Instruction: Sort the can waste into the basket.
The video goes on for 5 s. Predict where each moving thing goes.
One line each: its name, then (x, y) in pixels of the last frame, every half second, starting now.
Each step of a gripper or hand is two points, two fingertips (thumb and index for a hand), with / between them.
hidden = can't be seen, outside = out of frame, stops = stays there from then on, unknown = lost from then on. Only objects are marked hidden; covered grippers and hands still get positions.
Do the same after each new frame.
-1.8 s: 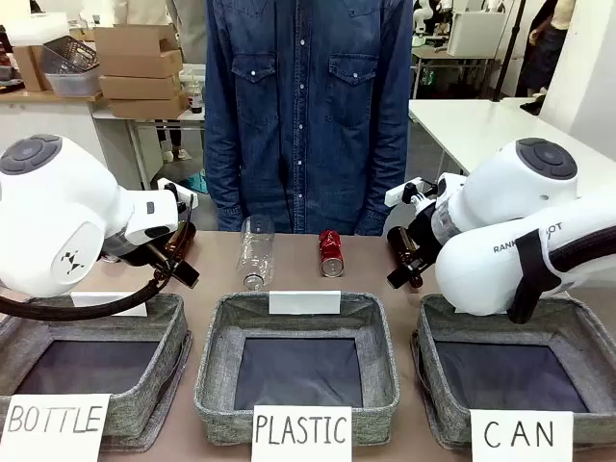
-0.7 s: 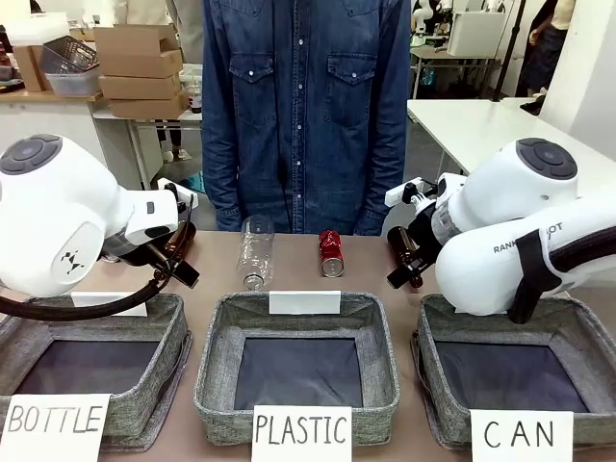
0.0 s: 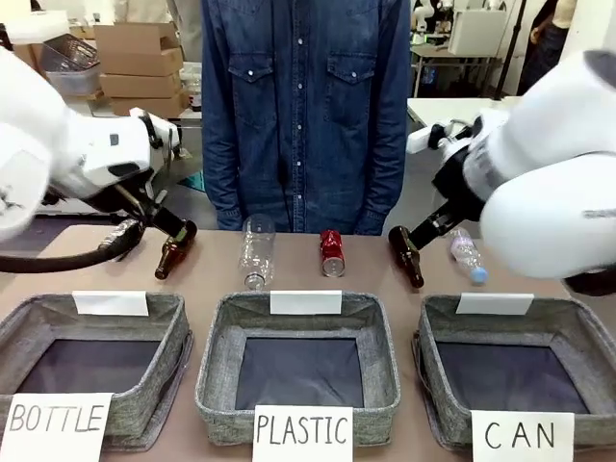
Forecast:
brown glass bottle: (405, 254) (405, 254) (405, 254) (405, 254) (405, 254) (405, 254) (358, 209) (321, 146) (295, 100) (279, 78) (224, 138)
hand on the left: outside outside outside outside outside outside outside outside (264, 170)/(264, 187) (272, 93)/(279, 117) (241, 131)/(233, 158)
hand on the right: outside outside outside outside (365, 210)/(364, 216) (385, 242)/(405, 245) (346, 196)/(368, 220) (327, 137)/(320, 162) (314, 97)/(285, 119) (318, 116)/(286, 132) (336, 164)/(314, 172)
robot's left gripper: (172, 227)/(136, 204) (165, 216)/(127, 190) (133, 199)/(124, 207) outside/(18, 169) outside/(15, 177) stops
robot's right gripper: (449, 213)/(412, 237) (452, 197)/(413, 221) (478, 200)/(453, 180) (587, 151)/(594, 93) (595, 153)/(601, 94) (592, 159)/(596, 101) (508, 185)/(482, 148) (598, 179)/(586, 131) (602, 199)/(584, 153) (593, 201)/(573, 157) (584, 201)/(563, 158)

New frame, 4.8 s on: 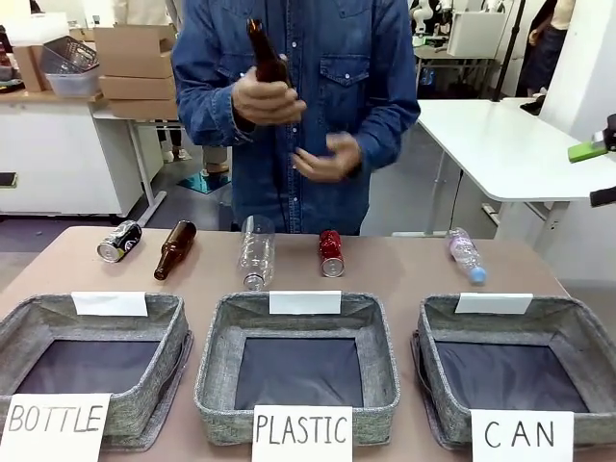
crushed red can: (331, 253) (331, 253) (331, 253) (331, 253) (331, 253) (332, 254) (336, 251) (335, 251) (336, 251) (337, 249) (341, 244)
brown glass bottle: (269, 63) (158, 251) (89, 364) (83, 365) (78, 367) stops
brown glass bottle: (175, 248) (175, 248) (175, 248) (175, 248) (175, 248) (175, 248) (175, 248) (175, 248) (175, 248) (213, 194) (279, 100)
hand on the left: (282, 59)/(288, 88) (179, 240)/(152, 263) (120, 331)/(73, 352) (171, 270)/(140, 287) (239, 217)/(233, 226) outside outside (218, 200)/(211, 209) (195, 250)/(165, 251) (218, 189)/(208, 199) (262, 91)/(286, 106)
hand on the right: (328, 141)/(296, 150) (348, 198)/(340, 205) (359, 233)/(366, 238) (357, 232)/(364, 238) outside outside outside outside outside outside outside
robot's right gripper: (587, 201)/(567, 157) (568, 200)/(545, 159) (463, 214)/(428, 192) (383, 249)/(348, 234) (383, 249)/(348, 235) (360, 254)/(326, 246) (353, 249)/(320, 246) (351, 249)/(317, 246) (345, 253)/(321, 250) (337, 255)/(328, 254) (337, 253)/(335, 253)

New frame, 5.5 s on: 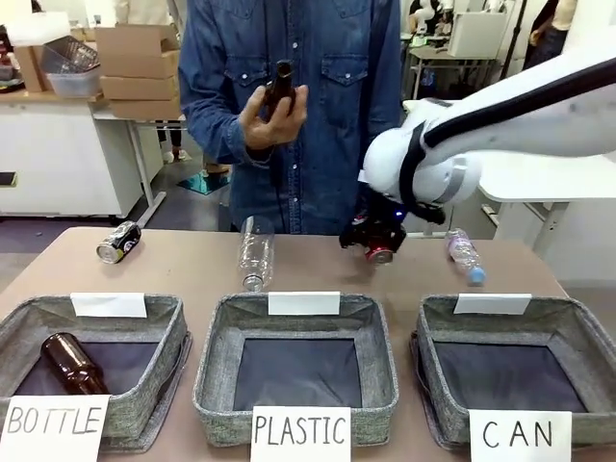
crushed red can: (372, 239) (489, 252) (527, 277) (565, 301) (541, 326) (517, 351) (504, 364) (509, 360) stops
brown glass bottle: (78, 367) (78, 367) (75, 369) (71, 371) (67, 372) (63, 373) stops
brown glass bottle: (279, 93) (151, 229) (136, 296) (121, 364) (115, 363) (109, 362) stops
large clear plastic bottle: (256, 252) (256, 252) (256, 252) (256, 252) (256, 252) (256, 252) (256, 252) (256, 252) (256, 252) (256, 252) (266, 210)
hand on the left: (263, 89)/(288, 99) (174, 210)/(132, 242) (156, 274)/(130, 303) (138, 339)/(128, 365) outside outside outside outside (244, 214)/(237, 224) (275, 230)/(250, 240) (267, 182)/(257, 224)
hand on the right: outside outside outside (354, 235)/(363, 241) (349, 236)/(358, 242) (345, 237)/(353, 244) (342, 238)/(349, 246) (342, 239)/(349, 246) outside outside outside
robot's right gripper: (371, 256)/(369, 255) (466, 270)/(464, 269) (523, 313)/(520, 312) (537, 332)/(535, 331) (551, 334)/(528, 326) (555, 333)/(526, 323) (557, 331)/(524, 319) (506, 240)/(505, 193) (495, 175)/(520, 122) (504, 179)/(530, 123) (504, 179)/(529, 124)

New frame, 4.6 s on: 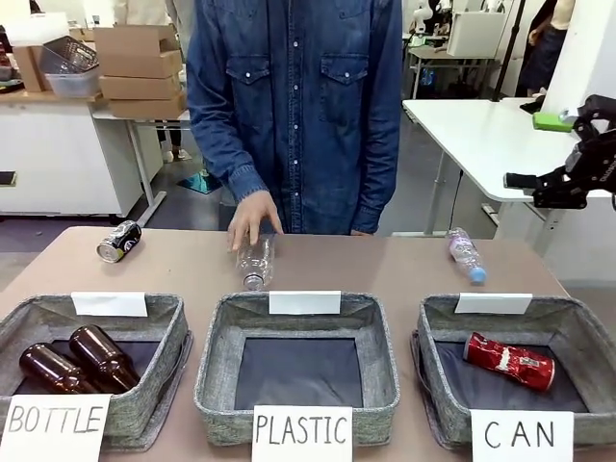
black Pepsi can: (119, 242) (119, 242) (119, 242) (119, 242) (119, 242) (119, 242) (119, 242) (119, 242) (119, 242) (116, 240) (99, 226)
large clear plastic bottle: (256, 252) (268, 199) (276, 139) (284, 77) (295, 154) (295, 338) (293, 365) stops
hand on the left: (281, 233)/(253, 244) (263, 169)/(258, 219) (254, 120)/(267, 162) (247, 76)/(277, 98) (267, 128)/(311, 188) (295, 282)/(317, 327) (283, 251)/(289, 272) outside outside outside outside
hand on the right: outside outside outside outside outside (361, 235)/(369, 241) outside outside (341, 239)/(348, 246) (343, 238)/(350, 246) (376, 223)/(385, 235)
robot's left gripper: outside/(12, 175) outside/(12, 175) (20, 160)/(18, 194) (84, 220)/(57, 208) (87, 221)/(59, 205) (113, 232)/(88, 225) (124, 231)/(100, 231) (129, 237)/(104, 237) (123, 241)/(107, 240) (119, 242)/(109, 242) (108, 230)/(98, 229)

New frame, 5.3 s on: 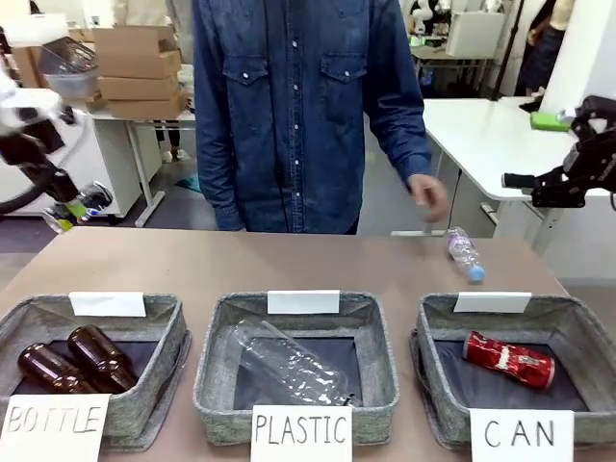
black Pepsi can: (77, 207) (64, 267) (69, 263) (177, 266) (115, 249) (52, 233) (2, 220) (4, 223) (93, 246) (320, 284) (478, 272)
small plastic bottle with blue cap: (466, 255) (464, 254) (347, 171) (295, 90) (311, 166) (327, 241) (339, 311) (334, 357) stops
hand on the right: (422, 202)/(432, 220) (449, 252)/(477, 251) (339, 157)/(338, 192) (313, 88)/(300, 100) (319, 154)/(325, 176) (326, 220)/(349, 251) (334, 271)/(367, 311) (348, 264)/(358, 305) (348, 231)/(342, 242) (344, 236)/(351, 242) (342, 239)/(349, 245)
robot's left gripper: (82, 213)/(74, 209) (53, 277)/(62, 261) (59, 275)/(66, 260) (176, 283)/(184, 265) (148, 262)/(153, 245) outside outside outside (60, 259)/(69, 239) (312, 303)/(319, 278) (483, 281)/(484, 261)
robot's right gripper: (504, 180)/(529, 124) (504, 180)/(529, 124) (504, 180)/(529, 125) (544, 146)/(566, 89) (534, 153)/(556, 96) (534, 153)/(556, 96) (534, 153)/(556, 96) (534, 153)/(556, 96) (539, 155)/(560, 98) outside outside

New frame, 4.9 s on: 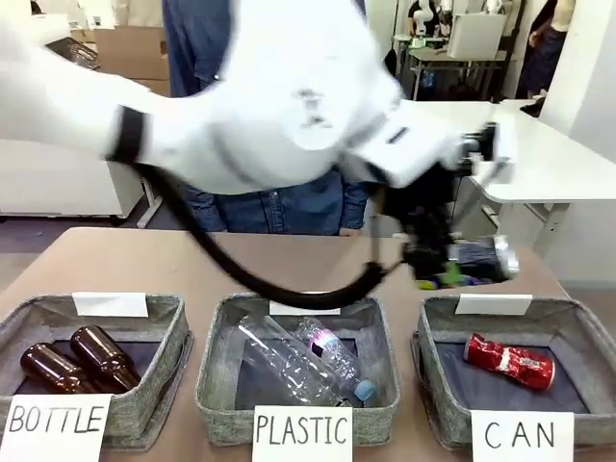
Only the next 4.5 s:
black Pepsi can: (467, 263) (524, 310) (504, 353) (534, 377) (544, 383) stops
robot's left gripper: (454, 275)/(457, 254) (532, 328)/(532, 308) (515, 328)/(517, 291) (511, 326)/(515, 280) (467, 319)/(472, 277) (238, 261)/(244, 235) (66, 212)/(76, 230) (45, 192)/(58, 227) stops
robot's right gripper: outside outside outside outside outside (535, 207)/(535, 161) (412, 171)/(408, 125) (410, 160)/(405, 113) stops

